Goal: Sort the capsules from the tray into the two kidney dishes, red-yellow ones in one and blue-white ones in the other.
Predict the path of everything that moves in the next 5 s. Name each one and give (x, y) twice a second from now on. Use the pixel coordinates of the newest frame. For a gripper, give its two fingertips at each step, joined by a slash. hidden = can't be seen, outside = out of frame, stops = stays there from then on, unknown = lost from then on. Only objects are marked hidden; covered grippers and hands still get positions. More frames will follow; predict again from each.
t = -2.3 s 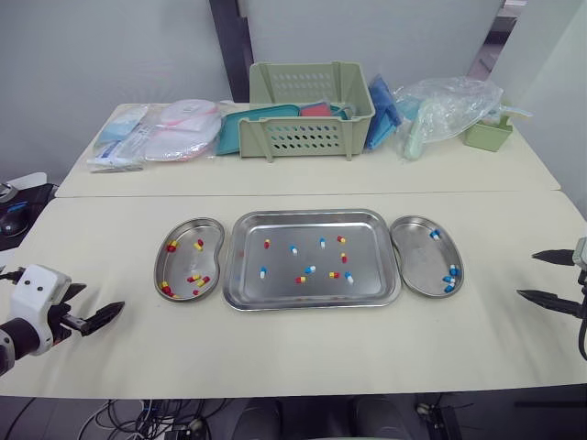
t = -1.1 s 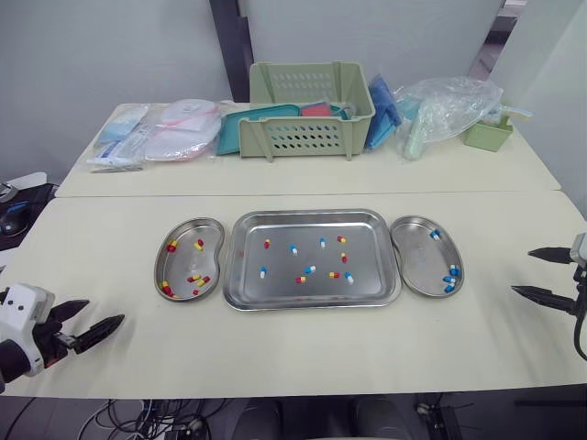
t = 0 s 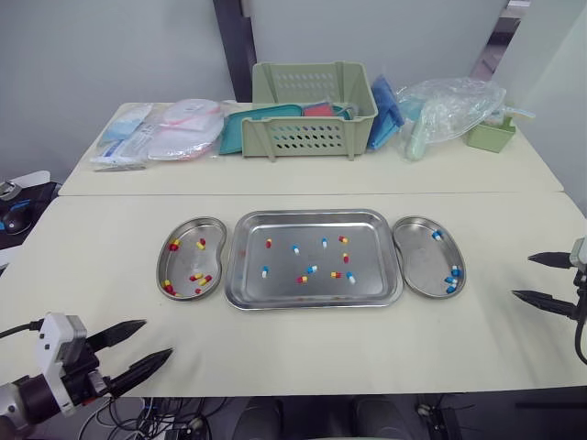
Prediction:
blue-white capsule: (266, 272) (266, 272) (266, 272) (266, 272) (267, 271) (267, 270) (266, 271) (264, 271) (264, 270) (269, 261) (333, 257)
left gripper: (147, 322)/(173, 349) (189, 305)/(216, 337) (213, 297)/(240, 331) (216, 297)/(242, 332) (218, 293)/(244, 328) (222, 289)/(248, 323) (225, 284)/(252, 318) (226, 283)/(253, 316) (228, 280)/(255, 313) (233, 279)/(258, 315) (253, 287)/(271, 332)
right gripper: (527, 258)/(512, 291) (530, 267)/(515, 301) (534, 272)/(518, 306) (527, 263)/(513, 300) (433, 225)/(427, 272) (333, 235)/(328, 271) (275, 253)/(269, 276) (266, 261)/(258, 278) (263, 263)/(257, 277) (265, 255)/(263, 267) (329, 250)/(327, 262)

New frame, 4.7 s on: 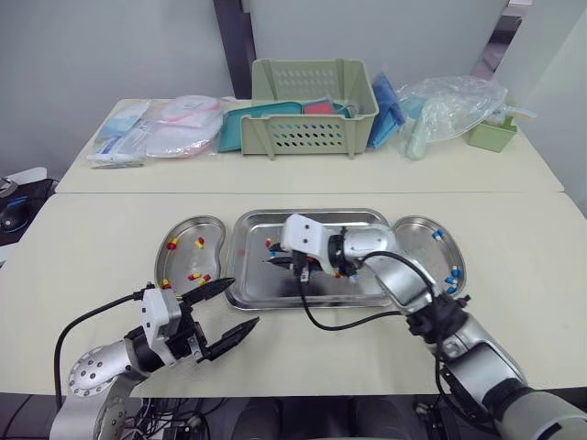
blue-white capsule: (272, 256) (373, 258) (434, 274) (446, 277) stops
left gripper: (236, 279)/(260, 317) (265, 292)/(279, 342) (270, 295)/(285, 346) (259, 291)/(277, 338) (243, 286)/(266, 327) (166, 283)/(198, 310) (57, 297)/(102, 307) (54, 317)/(96, 327) (65, 312)/(106, 324) (70, 302)/(112, 315) (86, 275)/(127, 293)
right gripper: (268, 248)/(266, 261) (370, 250)/(367, 262) (431, 266)/(425, 276) (457, 263)/(444, 280) (474, 255)/(453, 283) (500, 256)/(477, 293) (523, 273)/(508, 314) (481, 287)/(471, 334) (414, 293)/(403, 344) (404, 296)/(387, 341) (398, 295)/(378, 337)

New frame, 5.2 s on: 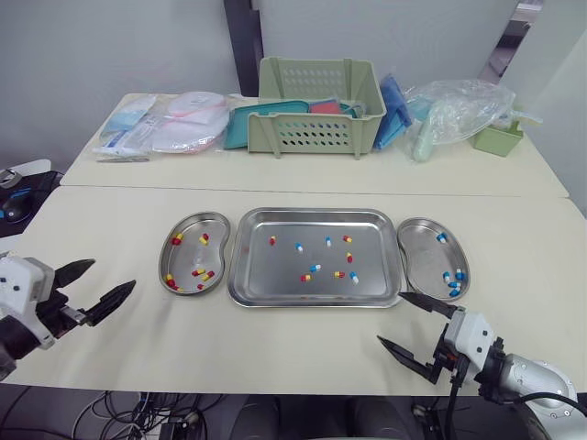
red-yellow capsule: (271, 241) (271, 241) hidden (271, 241) (272, 240) hidden hidden hidden hidden (192, 272) (192, 272)
left gripper: (95, 260)/(136, 280) (196, 238)/(216, 259) (268, 220)/(285, 232) (272, 229)/(290, 238) (271, 235)/(281, 239) (273, 234)/(281, 237) (222, 209)/(227, 212) (191, 238)/(197, 240) (179, 246)/(185, 248) (167, 236)/(187, 247) (145, 223)/(177, 241)
right gripper: (397, 293)/(376, 335) (394, 299)/(371, 340) (394, 299)/(369, 337) (393, 296)/(367, 335) (393, 298)/(366, 337) (393, 298)/(367, 336) (384, 295)/(360, 336) (371, 291)/(351, 336) (362, 288)/(344, 335) stops

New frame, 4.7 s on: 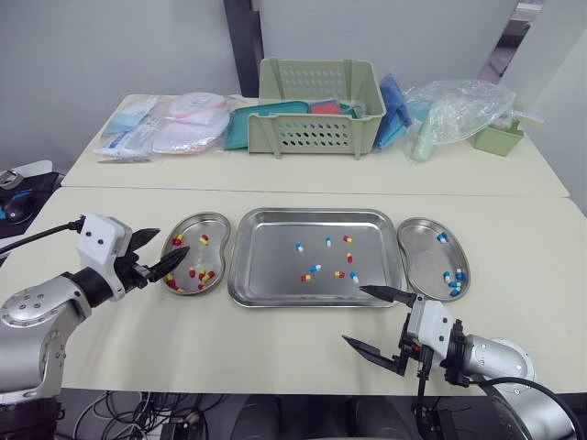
left gripper: (160, 230)/(190, 247) (127, 231)/(162, 249) (74, 283)/(119, 295) (70, 317)/(114, 329) (83, 316)/(127, 331) (96, 315)/(138, 333) (120, 308)/(157, 332) (200, 282)/(222, 320) (280, 258)/(288, 289) (300, 261)/(303, 281) (305, 269)/(308, 288)
right gripper: (359, 288)/(341, 335) (380, 284)/(361, 330) (475, 273)/(451, 311) (521, 270)/(496, 305) (503, 282)/(484, 323) (460, 293)/(443, 338) (409, 301)/(390, 345) (400, 306)/(382, 352) (396, 308)/(377, 353) stops

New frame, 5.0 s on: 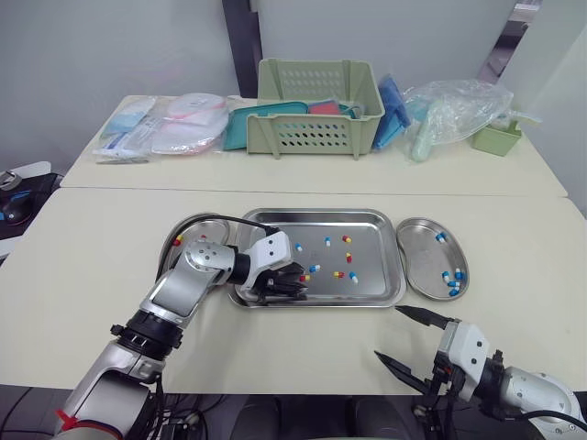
red-yellow capsule: (305, 278) (305, 277) (293, 262) (250, 266) (207, 271) (172, 274) (174, 272) stops
left gripper: (305, 269)/(308, 288) (307, 272)/(307, 280) (294, 258)/(292, 266) (245, 251)/(253, 261) (195, 245)/(215, 255) (153, 242)/(182, 254) (74, 285)/(116, 297) (71, 322)/(114, 334) (163, 310)/(193, 342) (206, 303)/(231, 343) (217, 300)/(241, 339)
right gripper: (394, 307)/(373, 351) (394, 308)/(373, 352) (391, 304)/(371, 348) (376, 299)/(359, 345) (361, 293)/(348, 342) (350, 289)/(340, 340) (439, 274)/(423, 317) (529, 271)/(508, 308) (530, 281)/(512, 318) (496, 278)/(483, 319) (438, 267)/(431, 313)

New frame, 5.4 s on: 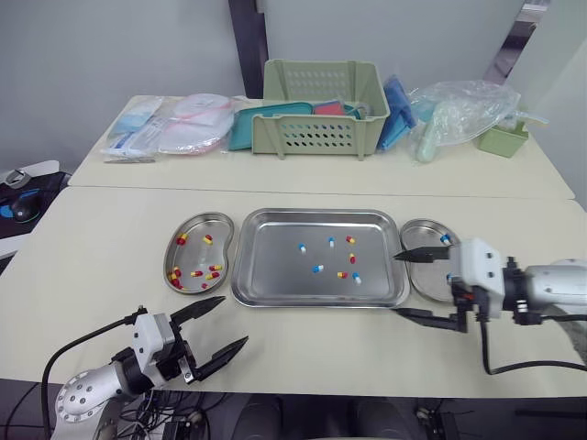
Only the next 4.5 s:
blue-white capsule: (318, 269) (317, 269) (317, 269) (325, 269) (330, 271) stops
left gripper: (226, 297)/(249, 336) (229, 295)/(252, 334) (232, 293)/(256, 333) (234, 292)/(258, 333) (235, 290)/(259, 331) (235, 289)/(259, 329) (236, 289)/(260, 328) (79, 278)/(128, 291) (42, 333)/(91, 340) (45, 327)/(93, 335)
right gripper: (393, 258)/(390, 309) (350, 259)/(349, 293) (316, 260)/(314, 280) (311, 260)/(309, 280) (317, 255)/(315, 277) (321, 253)/(320, 277) (323, 256)/(322, 280) (457, 253)/(444, 278) (521, 281)/(503, 320) (519, 282)/(500, 319)

